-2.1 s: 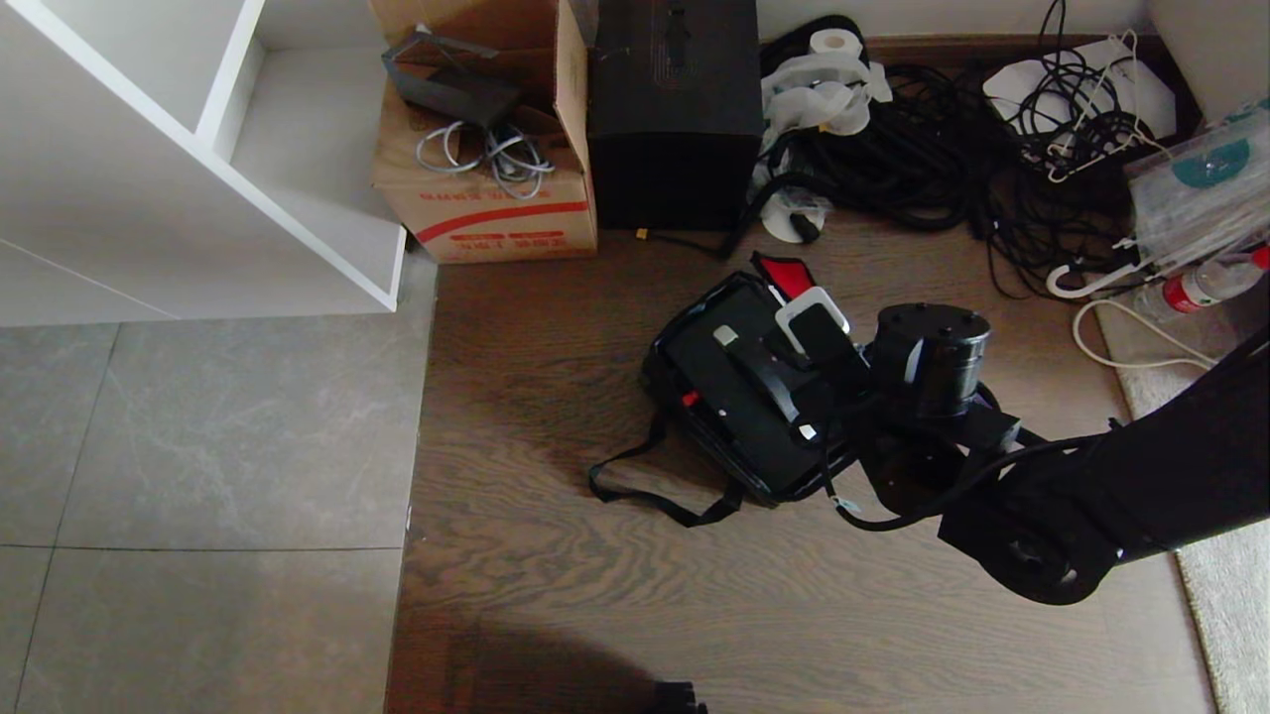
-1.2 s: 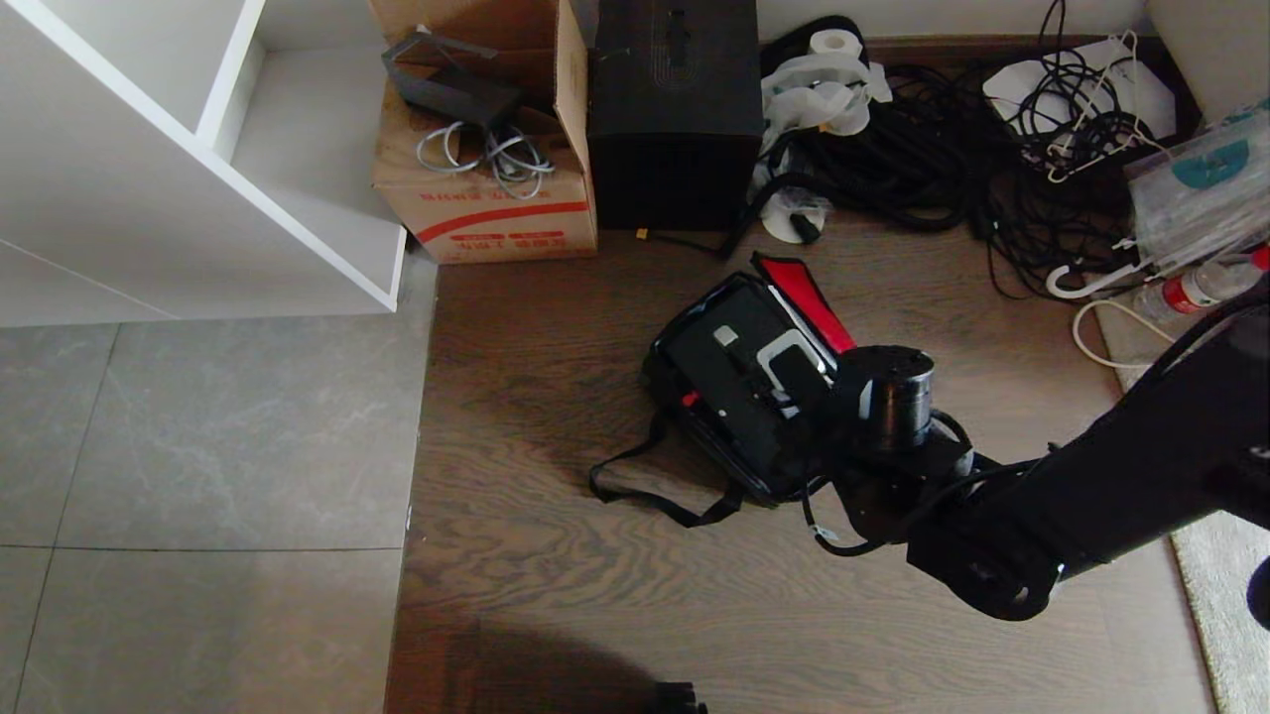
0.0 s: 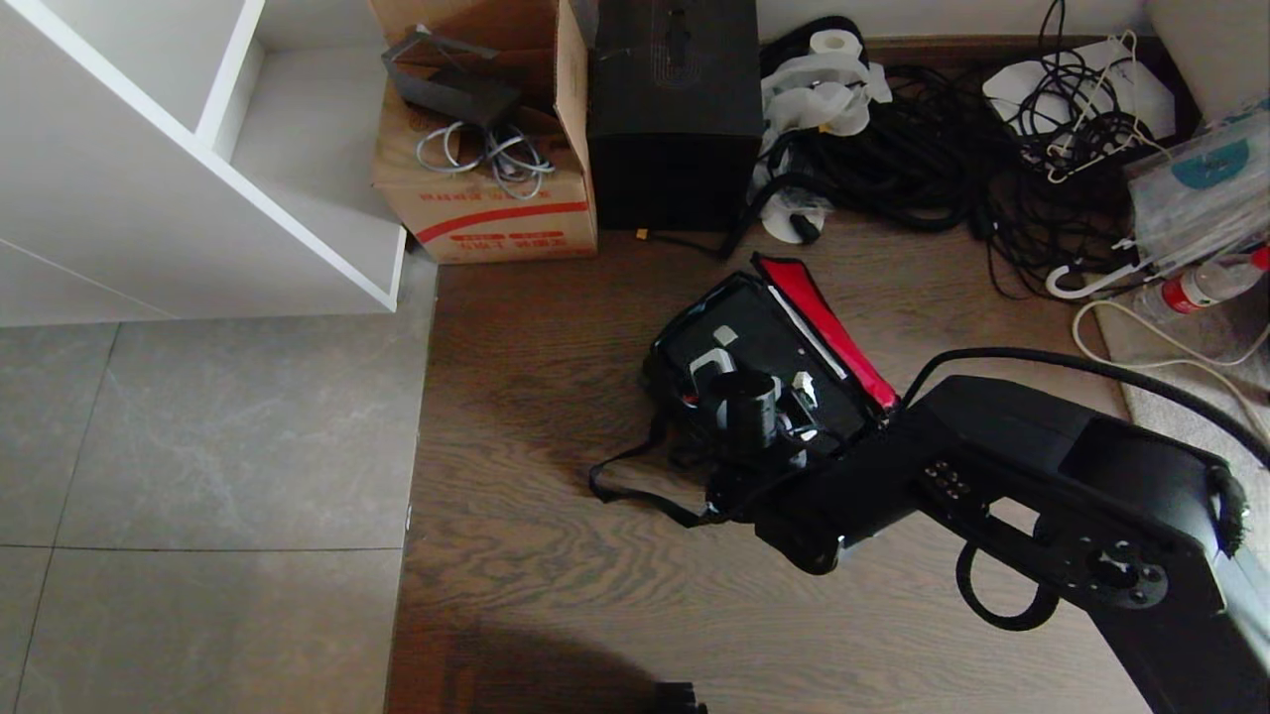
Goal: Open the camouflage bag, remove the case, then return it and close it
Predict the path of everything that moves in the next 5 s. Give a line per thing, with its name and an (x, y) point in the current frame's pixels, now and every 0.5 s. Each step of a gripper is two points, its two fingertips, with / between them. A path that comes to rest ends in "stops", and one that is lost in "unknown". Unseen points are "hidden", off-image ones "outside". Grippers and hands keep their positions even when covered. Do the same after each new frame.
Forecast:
camouflage bag with red lining: (762, 387) (762, 387) (771, 383) (781, 379) (790, 375) (799, 372) (795, 372) (792, 373) (792, 373) (769, 377) (738, 383)
black case with handle: (764, 389) (764, 389) (775, 383) (788, 377) (797, 374) (806, 372) (814, 358) (858, 330) (975, 310) (970, 319) (915, 339)
right gripper: (696, 430)/(760, 391) (725, 402)/(777, 370) (758, 383)/(787, 364) (778, 373)/(795, 361) (784, 371)/(801, 359) (790, 368)/(808, 356) (803, 343)/(821, 331) (854, 302)/(874, 289) (985, 271)/(1005, 257) (980, 284)/(999, 270) (919, 310)/(938, 298)

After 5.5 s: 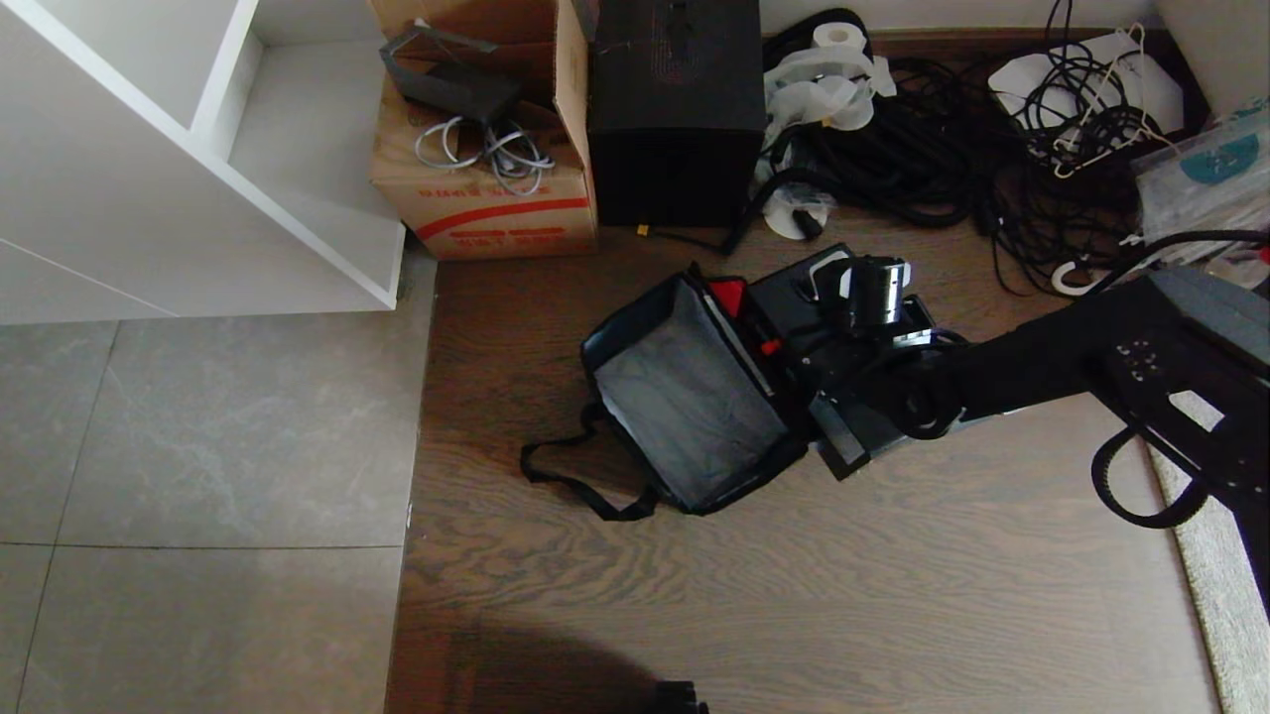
camouflage bag with red lining: (704, 389) (693, 393) (681, 397) stops
right gripper: (855, 339)/(873, 327) (864, 338)/(882, 326) (873, 337)/(891, 326) (874, 345)/(899, 328) (868, 358)/(906, 332) (878, 381)/(921, 346) (899, 411)/(941, 367) outside outside outside outside

